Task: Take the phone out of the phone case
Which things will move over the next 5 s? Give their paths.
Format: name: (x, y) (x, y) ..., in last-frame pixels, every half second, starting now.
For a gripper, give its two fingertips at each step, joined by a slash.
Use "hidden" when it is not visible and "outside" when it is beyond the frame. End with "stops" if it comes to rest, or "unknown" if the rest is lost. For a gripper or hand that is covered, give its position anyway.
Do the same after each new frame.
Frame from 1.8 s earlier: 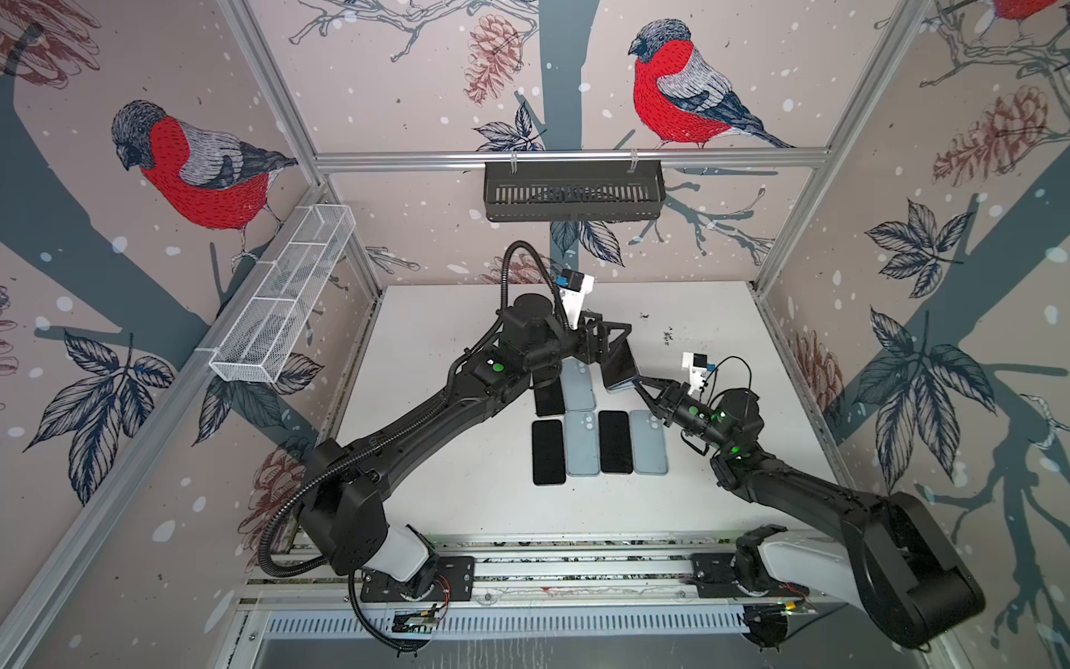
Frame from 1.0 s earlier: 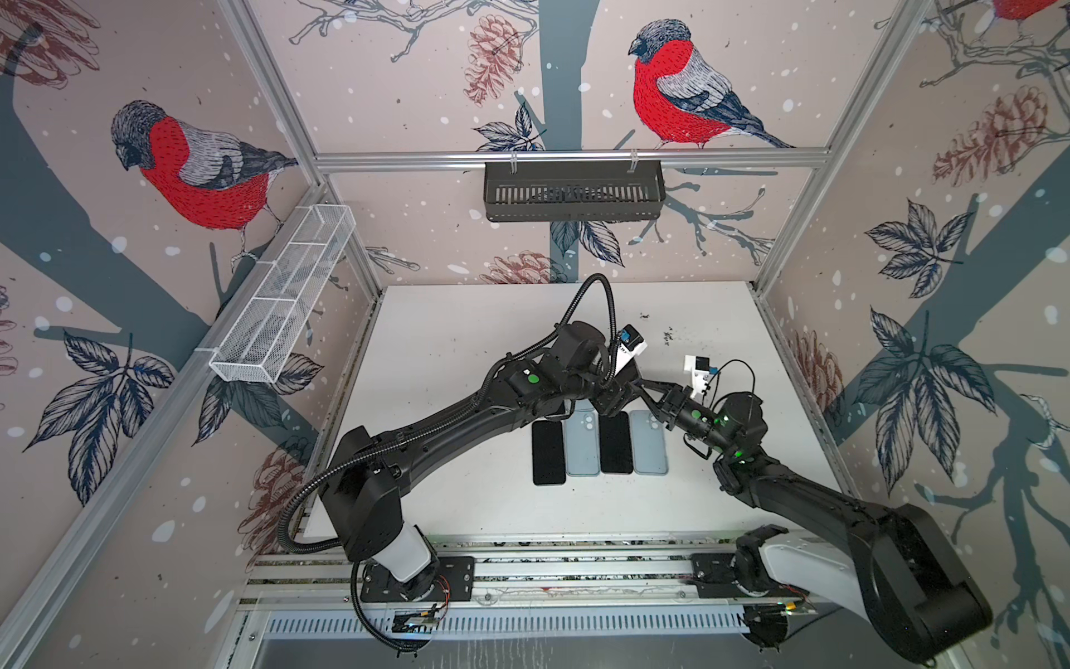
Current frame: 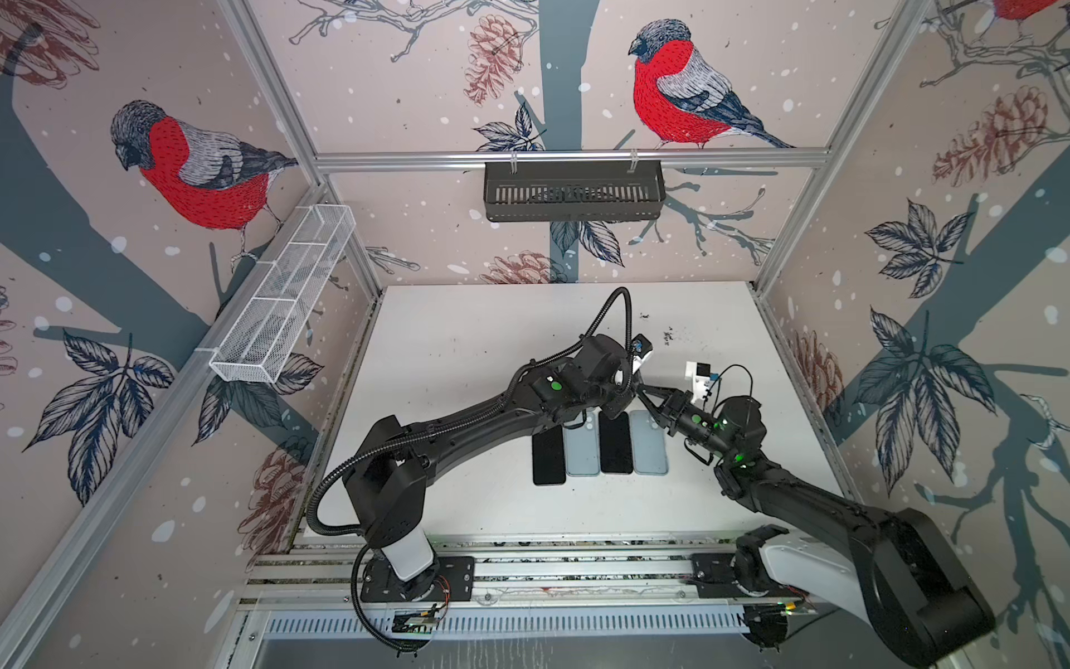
light blue phone case: (624, 386) (630, 383) (634, 378) stops
robot's left gripper: (622, 374)/(634, 387) (622, 376)/(626, 381) (619, 363)/(622, 366) (614, 347)/(617, 350) (622, 356)/(623, 359) (619, 374)/(620, 377) (617, 378)/(618, 381) (615, 384)/(620, 400) (610, 354)/(630, 385) (548, 379)/(585, 399) (527, 423)/(556, 430)
robot's right gripper: (636, 387)/(636, 389) (636, 387)/(636, 389) (642, 386)/(643, 388) (660, 380)/(661, 382) (660, 377)/(661, 379) (656, 384)/(657, 387) (656, 385)/(657, 388) (656, 387)/(657, 390) (651, 385)/(658, 400) (644, 383)/(658, 404) (639, 397)/(666, 411)

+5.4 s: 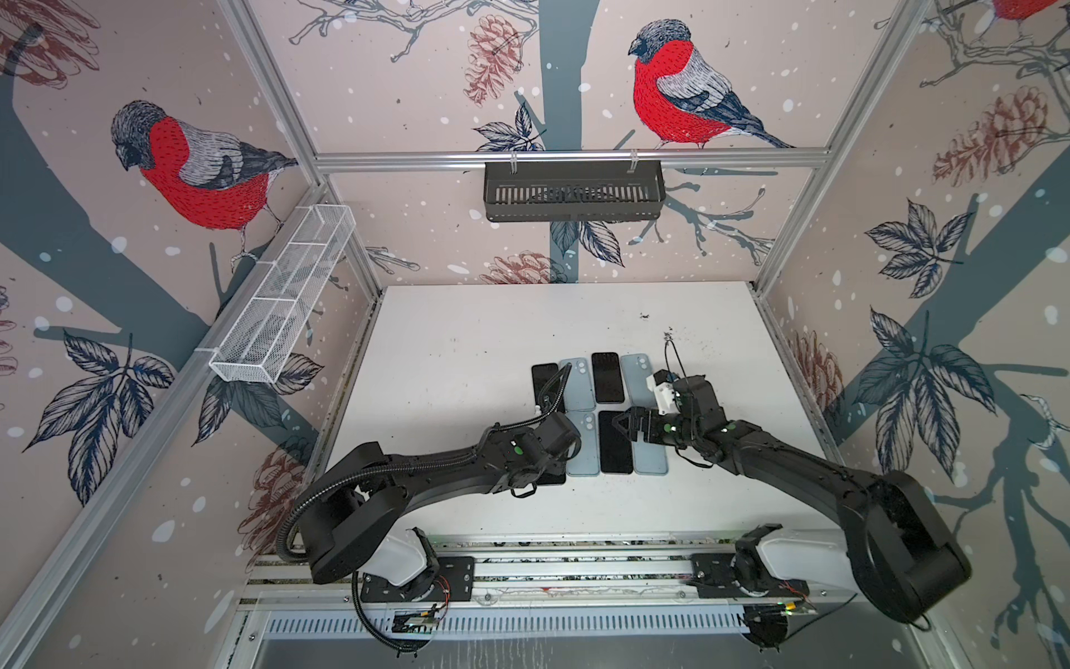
robot's left gripper: (532, 440)/(561, 446) (540, 464)/(567, 470) (533, 465)/(559, 469) (523, 464)/(552, 469) (524, 420)/(562, 423) (528, 396)/(563, 401) (529, 394)/(561, 401) (527, 391)/(559, 396) (520, 395)/(552, 401) stops
robot's right gripper: (614, 422)/(644, 426) (613, 445)/(643, 449) (627, 438)/(661, 445) (623, 433)/(656, 437) (606, 427)/(641, 427) (599, 430)/(635, 428) (596, 430)/(632, 426) (592, 432)/(627, 428) (591, 436)/(629, 431) (597, 439)/(633, 434) (602, 441)/(638, 437)

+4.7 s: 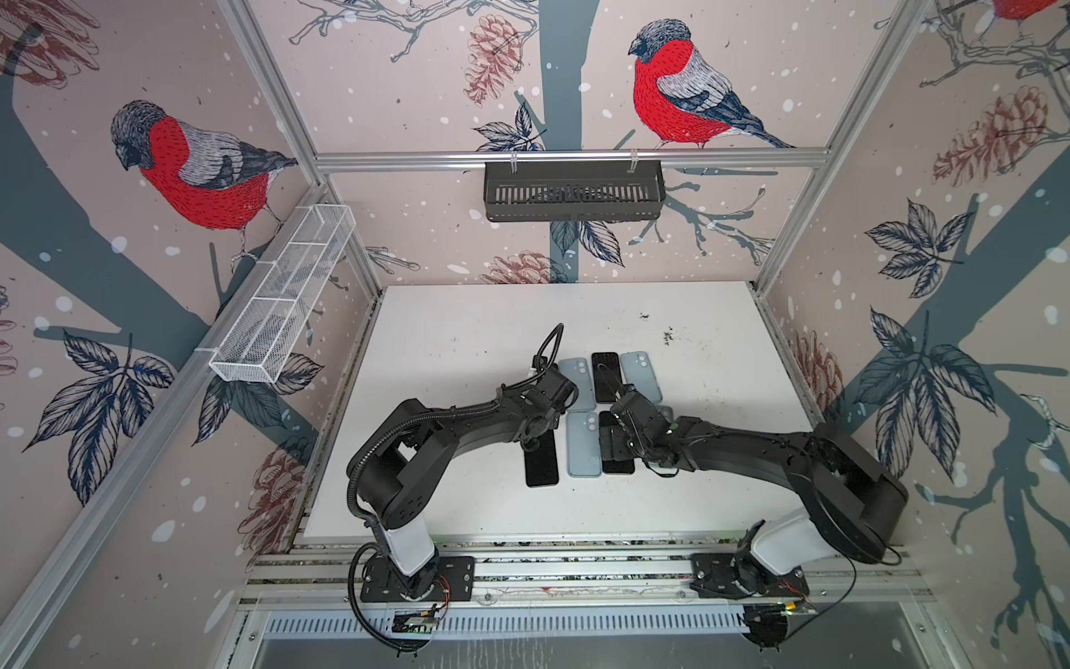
robot's left gripper: (513, 401)/(547, 406) (518, 398)/(554, 403) (518, 397)/(555, 402) (534, 392)/(568, 398) (530, 409)/(562, 418) (535, 408)/(567, 416) (531, 402)/(561, 408) (530, 392)/(566, 398) (477, 378)/(522, 376) (415, 397)/(459, 386) (403, 406)/(446, 398)
robot's right gripper: (600, 441)/(637, 436) (602, 442)/(639, 437) (601, 440)/(638, 435) (599, 418)/(638, 412) (612, 418)/(651, 412) (619, 418)/(658, 414) (622, 422)/(660, 418) (629, 416)/(667, 415) (678, 383)/(718, 390) (724, 382)/(761, 401) (720, 385)/(763, 397)

